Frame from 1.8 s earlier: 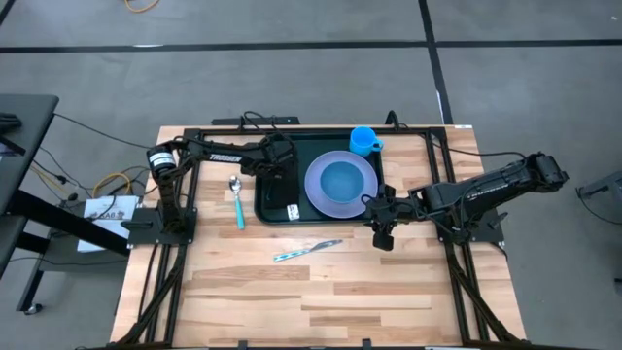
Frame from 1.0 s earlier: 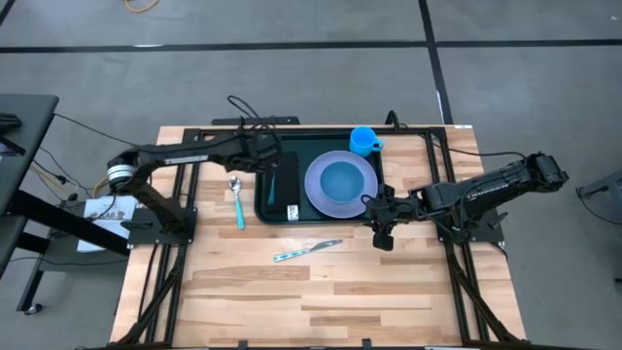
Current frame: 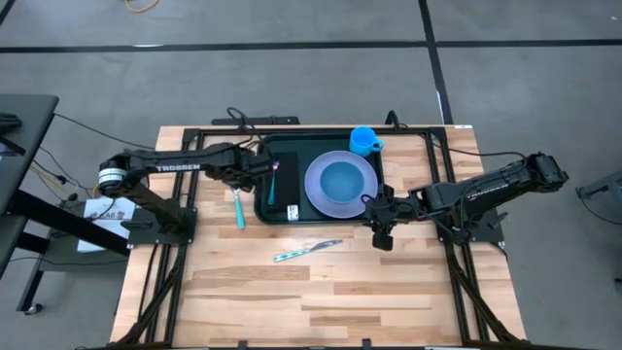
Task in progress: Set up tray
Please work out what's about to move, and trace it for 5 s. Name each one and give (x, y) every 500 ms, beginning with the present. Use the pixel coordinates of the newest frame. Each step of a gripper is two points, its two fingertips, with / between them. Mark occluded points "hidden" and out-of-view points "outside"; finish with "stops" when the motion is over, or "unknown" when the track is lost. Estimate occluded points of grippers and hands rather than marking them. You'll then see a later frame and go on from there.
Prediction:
spoon with teal handle: (237, 201) (237, 201) (237, 201) (237, 201) (237, 201) (237, 201) (237, 201) (237, 201) (237, 201) (247, 191) (267, 179)
robot's left gripper: (240, 181)/(246, 183) (237, 195)/(243, 195) (238, 199)/(244, 200) (235, 196)/(241, 197) (236, 194)/(243, 195) (236, 195)/(243, 195) (234, 200)/(242, 200) (236, 198)/(241, 199) (239, 198)/(241, 198) (250, 185)/(252, 185) (270, 169)/(272, 169)

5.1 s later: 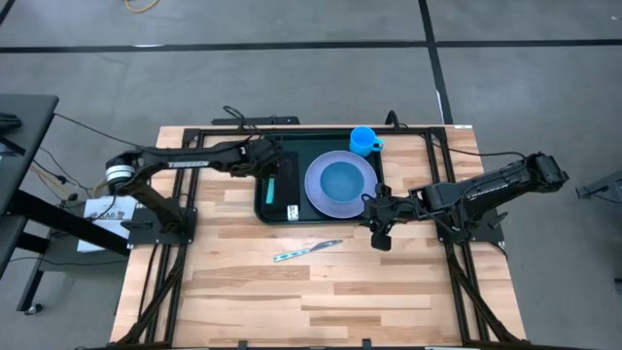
spoon with teal handle: (271, 176) (285, 171) (283, 171) stops
robot's left gripper: (274, 168)/(276, 168) (286, 165)/(288, 165) (281, 166)/(283, 166) (283, 171)/(285, 171) (283, 170)/(285, 169) (282, 168)/(285, 168) (282, 168)/(285, 168) (283, 168)/(285, 168) (283, 170)/(286, 170) (279, 169)/(289, 170) (283, 177)/(293, 179)

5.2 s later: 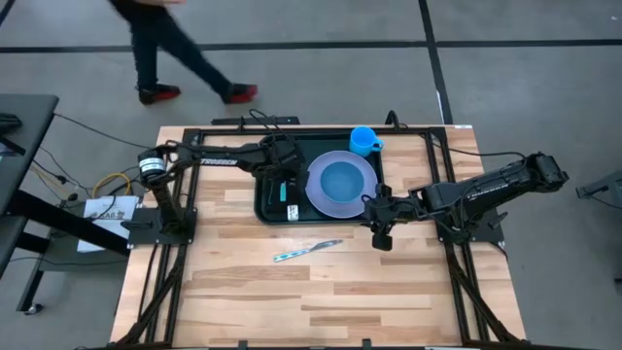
knife with blue patterned handle: (308, 251) (308, 251) (308, 251) (308, 250) (307, 250) (306, 249) (306, 249) (306, 248) (306, 248) (293, 248) (288, 207)
robot's left gripper: (286, 176)/(296, 178) (298, 190)/(305, 199) (314, 220)/(316, 233) (316, 234)/(317, 246) (313, 240)/(314, 251) (307, 243)/(309, 255) (298, 248)/(301, 259) (298, 247)/(300, 255) (303, 254)/(303, 254) (297, 251)/(297, 252) (291, 208)/(291, 209)

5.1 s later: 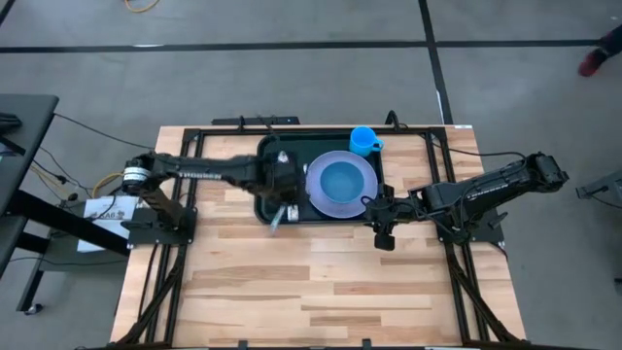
knife with blue patterned handle: (288, 199) (281, 166) (293, 170) (295, 171) (295, 172) (295, 174) stops
robot's left gripper: (290, 197)/(291, 198) (284, 166)/(285, 166) (293, 173)/(294, 173) (296, 172)/(297, 172) (295, 172)/(296, 172) (296, 178)/(297, 178) (295, 176)/(297, 176) (293, 176)/(299, 176) (294, 180)/(302, 180) (294, 179)/(302, 180) (292, 173)/(300, 175)

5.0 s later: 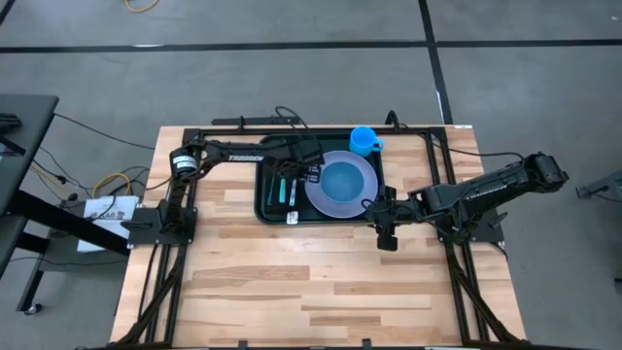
robot's left gripper: (292, 173)/(300, 175) (277, 153)/(286, 157) (280, 144)/(289, 152) (245, 163)/(254, 172) (250, 196)/(251, 199) (244, 202)/(245, 204) (241, 206)/(241, 208) (239, 195)/(239, 197) (242, 202)/(242, 205) stops
robot's right gripper: (369, 226)/(369, 217) (367, 226)/(367, 217) (357, 220)/(357, 211) (357, 203)/(359, 195) (356, 223)/(357, 214) (391, 232)/(389, 222) (402, 230)/(399, 221) (395, 219)/(394, 211) (392, 200)/(395, 192) stops

